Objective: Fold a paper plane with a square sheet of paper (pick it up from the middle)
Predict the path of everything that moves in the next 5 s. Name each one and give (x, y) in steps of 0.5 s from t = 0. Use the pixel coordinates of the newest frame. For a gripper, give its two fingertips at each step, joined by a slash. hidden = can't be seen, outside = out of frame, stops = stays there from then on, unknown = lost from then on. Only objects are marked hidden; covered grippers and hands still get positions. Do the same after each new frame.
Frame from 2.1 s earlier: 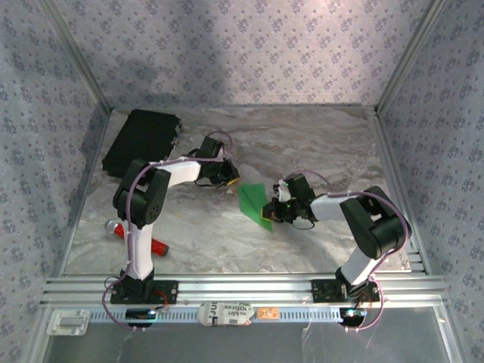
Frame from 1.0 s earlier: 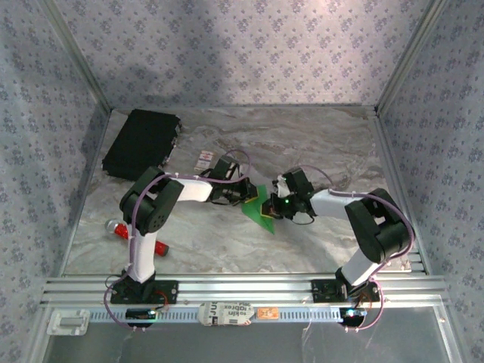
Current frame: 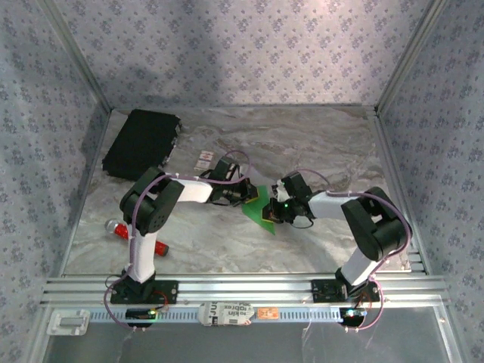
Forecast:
robot's right gripper: (262, 218)/(262, 218) (268, 225)/(268, 225) (265, 216)/(265, 216) (255, 207)/(255, 207) (259, 213)/(259, 213) (270, 228)/(270, 228) (275, 234)/(276, 235) (272, 229)/(277, 232) (273, 231)/(279, 233) (273, 232)/(277, 234) (259, 217)/(259, 217)

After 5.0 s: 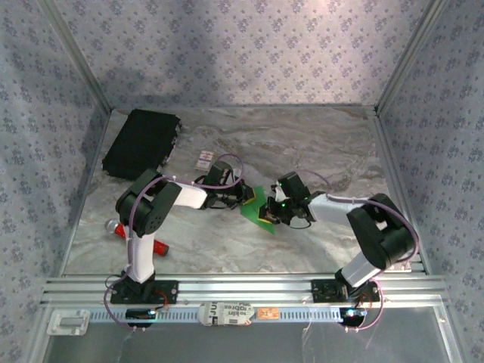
green folded paper: (256, 207) (255, 207) (255, 207) (255, 207) (254, 207) (254, 207) (254, 206) (262, 196) (270, 179) (268, 184) (263, 194)
robot's left gripper: (254, 198)/(254, 197) (253, 198)/(253, 197) (253, 198)/(253, 197) (253, 197)/(253, 197) (253, 197)/(253, 197) (253, 197)/(253, 197) (252, 198)/(253, 196) (241, 189)/(248, 183) (223, 187)/(231, 181) (212, 189)/(220, 183) (197, 191)/(205, 184)
robot's right gripper: (259, 217)/(259, 218) (272, 237)/(274, 238) (270, 231)/(275, 233) (270, 232)/(276, 235) (268, 226)/(272, 229) (266, 222)/(270, 224) (268, 223)/(269, 223) (274, 214)/(274, 214) (284, 198)/(284, 198) (287, 197)/(287, 197) (268, 216)/(269, 215)

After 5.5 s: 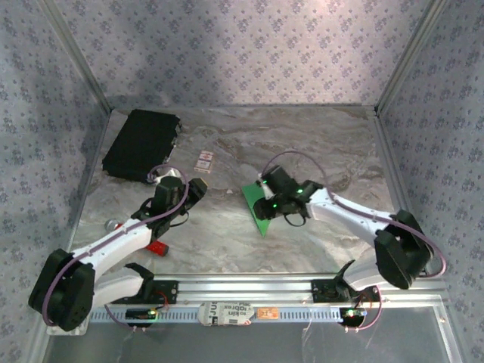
robot's left gripper: (196, 191)/(204, 184) (203, 199)/(210, 192) (210, 198)/(216, 193) (216, 195)/(220, 192) (228, 193)/(229, 191) (252, 191)/(253, 190) (254, 197)/(255, 197) (253, 202)/(254, 201) stops
robot's right gripper: (257, 212)/(266, 209) (265, 204)/(267, 204) (260, 214)/(261, 215) (256, 215)/(258, 216) (262, 196)/(265, 199) (273, 201)/(276, 205) (272, 204)/(277, 208) (272, 203)/(278, 209) (269, 195)/(276, 199) (266, 192)/(273, 196) (264, 193)/(270, 196)

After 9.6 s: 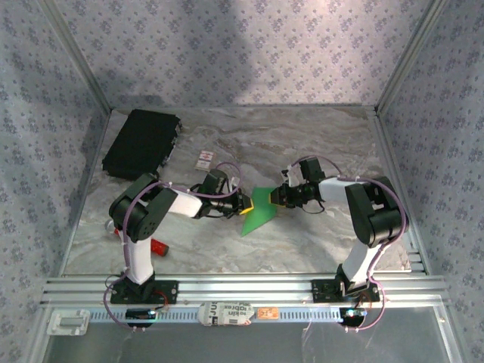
green folded paper: (261, 208) (262, 206) (264, 201) (265, 200) (265, 200) (266, 200) (266, 200) (267, 200) (268, 200) stops
robot's left gripper: (253, 208)/(253, 207) (249, 206)/(255, 202) (250, 220)/(262, 224) (247, 214)/(259, 223) (249, 215)/(256, 221) (249, 215)/(254, 220) (251, 216)/(252, 218) (248, 214)/(253, 218) (250, 215)/(252, 217) (254, 219)/(254, 219) (256, 220)/(256, 220)
robot's right gripper: (269, 201)/(272, 202) (273, 199)/(273, 199) (274, 195)/(275, 196) (274, 194)/(274, 194) (274, 193)/(274, 194) (274, 193)/(274, 194) (274, 193)/(274, 194) (274, 193)/(274, 194) (274, 193)/(274, 194) (277, 190)/(283, 195) (282, 189)/(288, 195)

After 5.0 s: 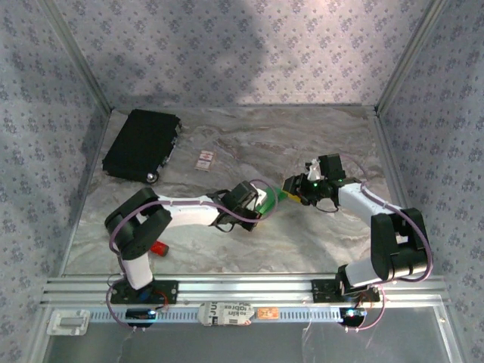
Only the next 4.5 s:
green folded paper: (268, 203) (271, 203) (274, 202) (277, 201) stops
robot's left gripper: (257, 220)/(257, 220) (264, 221)/(264, 221) (268, 221)/(268, 221) (272, 218)/(272, 218) stops
robot's right gripper: (282, 189)/(288, 195) (281, 189)/(287, 195) (280, 198)/(283, 200) (281, 199)/(282, 200) (279, 197)/(279, 198) (277, 199)/(278, 199) (277, 200)/(277, 201) (297, 198)/(298, 199) (274, 203)/(275, 203) (271, 202)/(272, 202)

